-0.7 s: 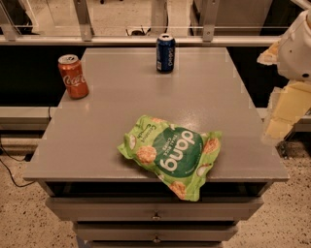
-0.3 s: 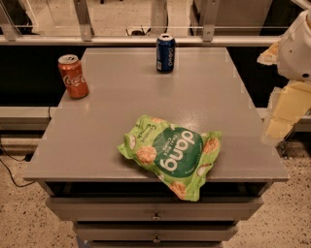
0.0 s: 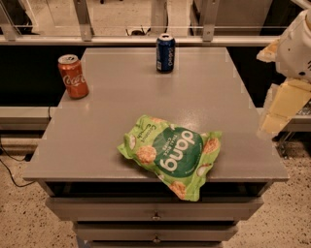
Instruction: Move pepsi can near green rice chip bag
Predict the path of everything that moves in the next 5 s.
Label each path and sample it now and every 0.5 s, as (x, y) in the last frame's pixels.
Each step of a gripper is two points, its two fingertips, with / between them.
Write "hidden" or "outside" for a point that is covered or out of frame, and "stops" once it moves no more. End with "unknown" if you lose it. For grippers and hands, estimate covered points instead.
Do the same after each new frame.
robot gripper: (262, 135)/(259, 57) (242, 116)/(247, 48) (218, 101)/(231, 43) (201, 92)/(219, 41) (188, 87)/(208, 41) (169, 81)/(193, 40) (157, 74)/(183, 40) (151, 67)/(175, 41) (151, 62)/(166, 43) (152, 57)/(162, 45) (161, 59)/(170, 46)

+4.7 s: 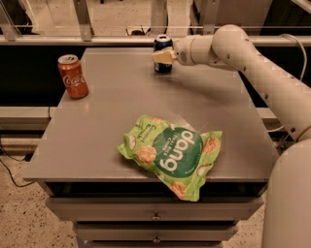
blue pepsi can: (163, 54) (173, 56) (184, 58) (196, 63) (212, 75) (225, 87) (226, 94) (221, 97) (213, 98) (207, 101) (206, 104)
robot gripper: (154, 57)/(163, 46) (164, 59)/(174, 46) (174, 62)/(184, 46) (187, 68)/(196, 49) (205, 82)/(211, 58) (220, 96)/(224, 68) (222, 104)/(225, 75) (218, 107)/(220, 77) (210, 108)/(212, 78) (208, 114)/(199, 79) (216, 122)/(195, 77)

